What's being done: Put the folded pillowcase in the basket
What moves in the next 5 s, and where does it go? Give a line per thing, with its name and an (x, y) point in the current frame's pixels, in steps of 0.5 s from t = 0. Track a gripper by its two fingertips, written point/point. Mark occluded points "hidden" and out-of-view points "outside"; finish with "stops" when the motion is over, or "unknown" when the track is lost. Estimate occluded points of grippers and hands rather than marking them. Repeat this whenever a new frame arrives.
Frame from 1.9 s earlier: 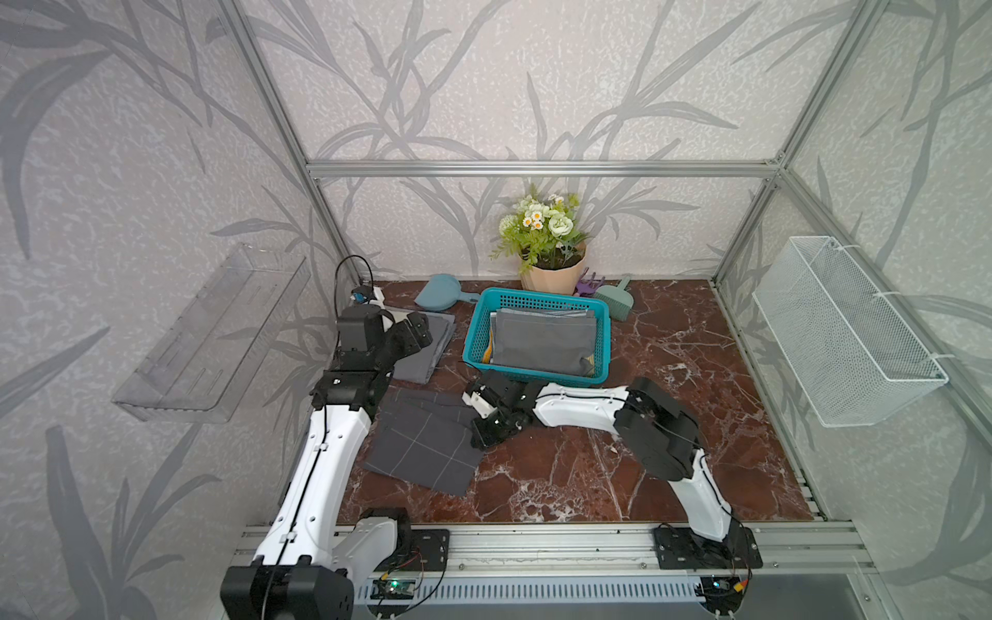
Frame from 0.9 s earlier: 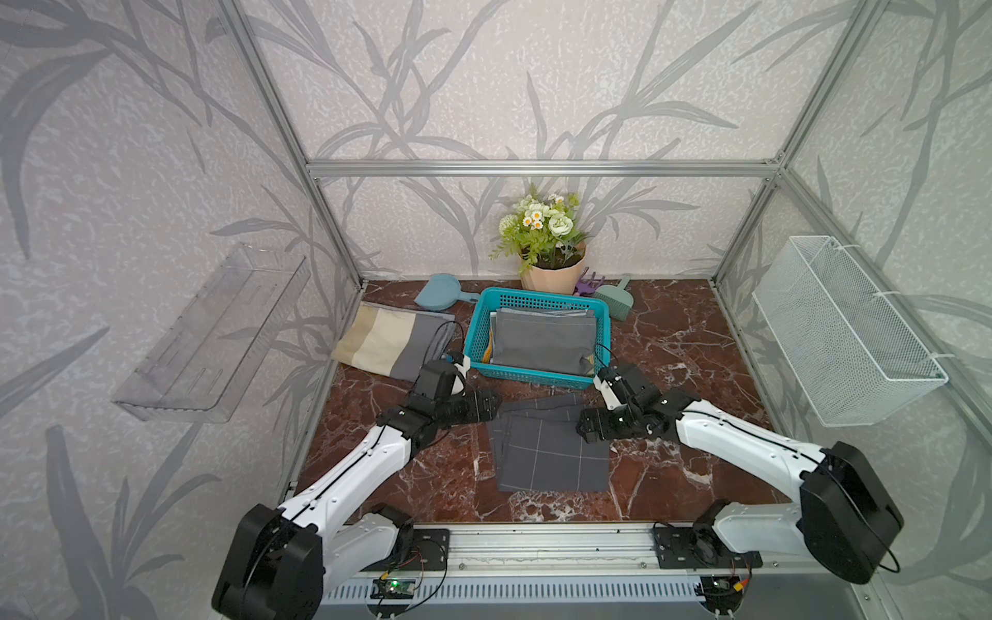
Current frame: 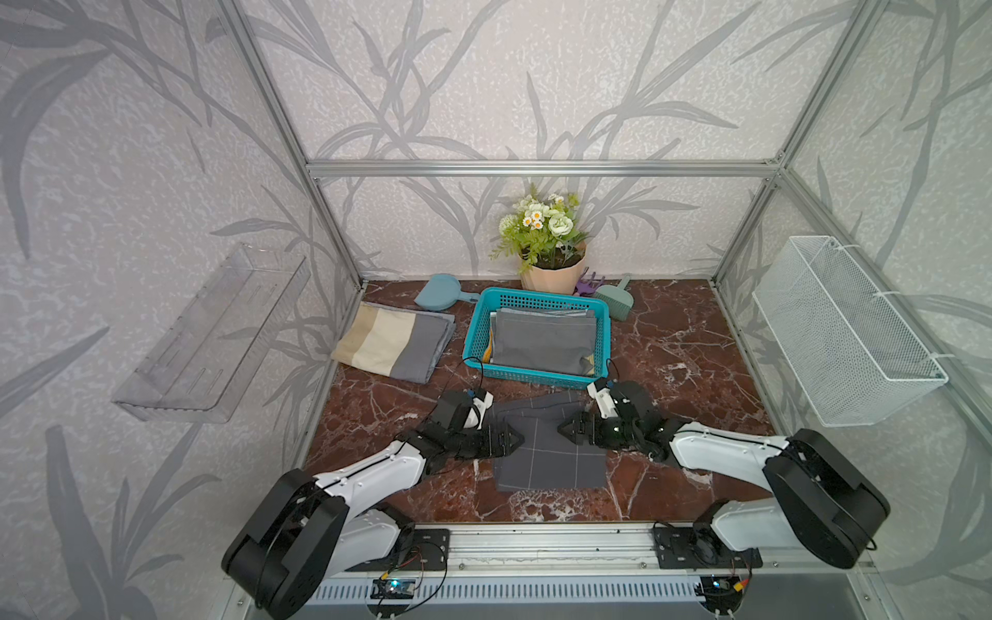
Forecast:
dark grey checked pillowcase: (549, 442) (543, 445) (535, 451) (547, 400) (546, 343) stops
robot's left gripper: (494, 446)/(523, 441) (504, 451)/(507, 450) (508, 446)/(510, 446) (523, 392)/(525, 392) (522, 330)/(524, 330) (517, 315)/(518, 315) (505, 326)/(519, 324) (495, 306)/(512, 304) (525, 310)/(526, 310) (507, 335)/(508, 335) (491, 324)/(514, 319)
robot's right gripper: (559, 431)/(585, 436) (563, 442)/(567, 442) (561, 450)/(563, 450) (571, 402)/(573, 402) (581, 338)/(584, 338) (571, 332)/(573, 333) (568, 336)/(584, 338) (566, 320)/(595, 320) (565, 325)/(566, 325) (571, 344)/(572, 344) (553, 335)/(586, 333)

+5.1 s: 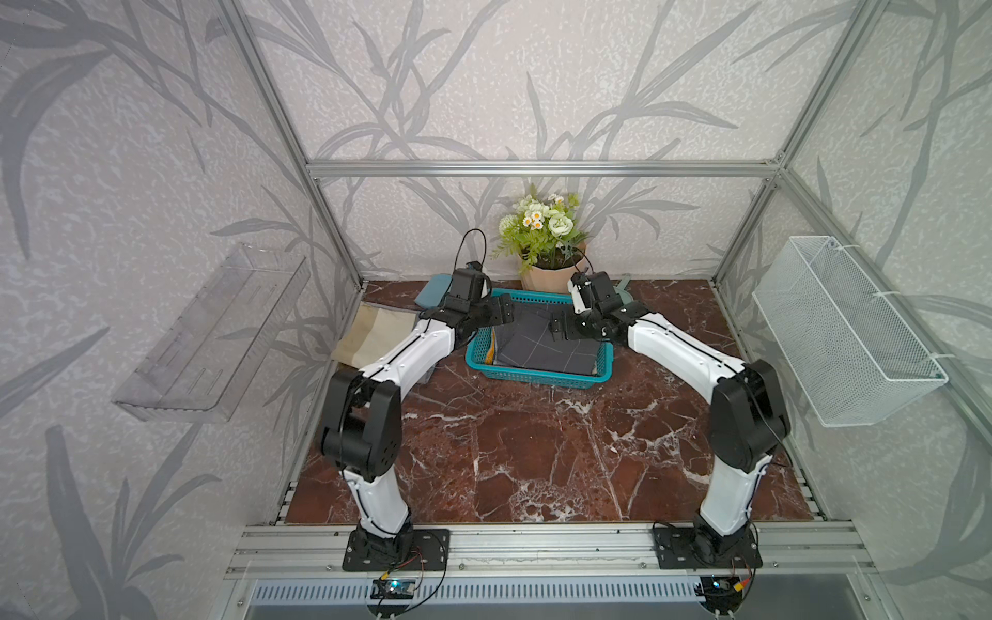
beige and grey striped pillowcase: (394, 341) (394, 341) (394, 341) (395, 342) (408, 365) (427, 395) (468, 418) (518, 439) stops
robot's left gripper: (480, 310)/(511, 304) (391, 350)/(422, 327) (395, 362)/(424, 341) (401, 361)/(412, 354) (416, 386)/(417, 385) (446, 420)/(447, 419) (483, 446)/(484, 446) (531, 457)/(566, 460) (521, 409)/(562, 416) (444, 410)/(482, 403) (462, 419)/(497, 412)
robot's right gripper: (548, 327)/(583, 324) (539, 364)/(573, 355) (548, 384)/(583, 377) (556, 390)/(591, 383) (567, 374)/(603, 365) (568, 370)/(604, 358) (573, 371)/(609, 360) (597, 393)/(631, 397) (584, 422)/(614, 435) (563, 435)/(594, 446) (550, 433)/(580, 442)

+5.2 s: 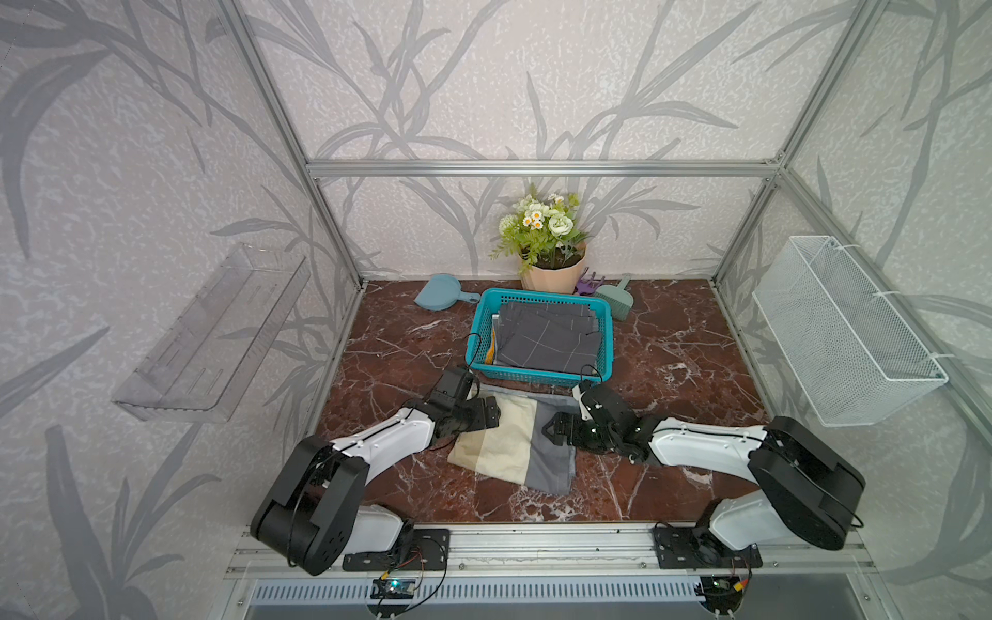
beige and grey striped pillowcase: (518, 439) (522, 444) (529, 446) (538, 389) (545, 329) (542, 331) stops
robot's left gripper: (466, 421)/(500, 414) (490, 433)/(495, 432) (499, 428)/(501, 427) (521, 373)/(523, 373) (514, 310)/(516, 310) (514, 315)/(516, 314) (495, 322)/(513, 319) (495, 284)/(504, 282) (510, 317)/(511, 317) (501, 326)/(503, 325) (437, 277)/(479, 271)
robot's right gripper: (543, 432)/(572, 440) (555, 445)/(561, 446) (563, 442)/(566, 443) (566, 398)/(569, 398) (583, 327)/(587, 327) (578, 324)/(581, 324) (572, 324)/(589, 327) (567, 297)/(577, 298) (566, 337)/(567, 337) (563, 337)/(576, 338) (588, 314)/(627, 314)

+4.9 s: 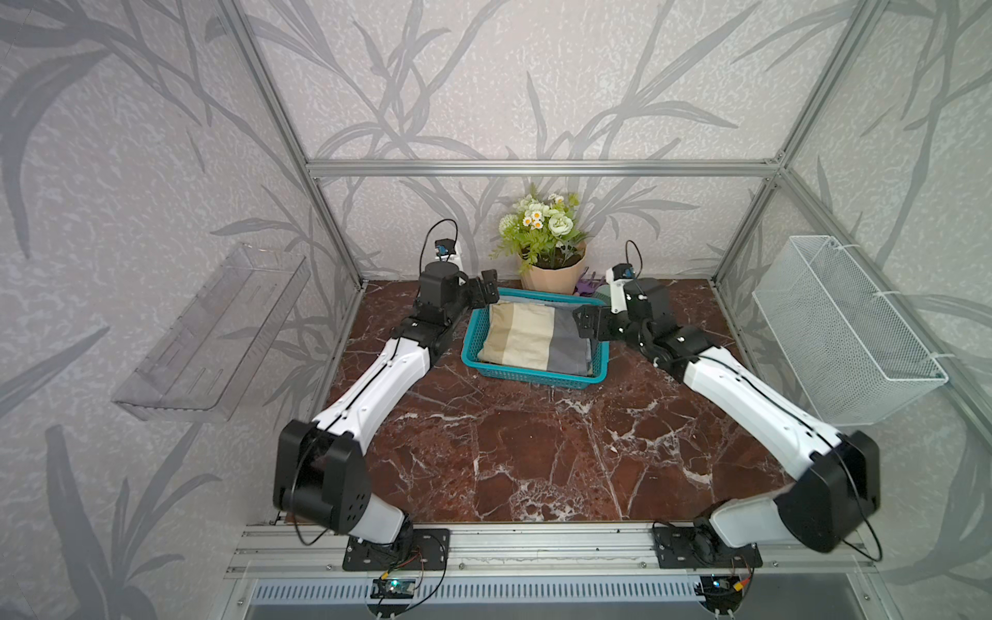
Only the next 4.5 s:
robot's left gripper: (456, 278)/(494, 273) (387, 351)/(429, 343) (382, 365)/(422, 355) stops
robot's right gripper: (575, 313)/(612, 312) (643, 342)/(685, 348) (668, 354)/(710, 361) (656, 362)/(696, 366) stops

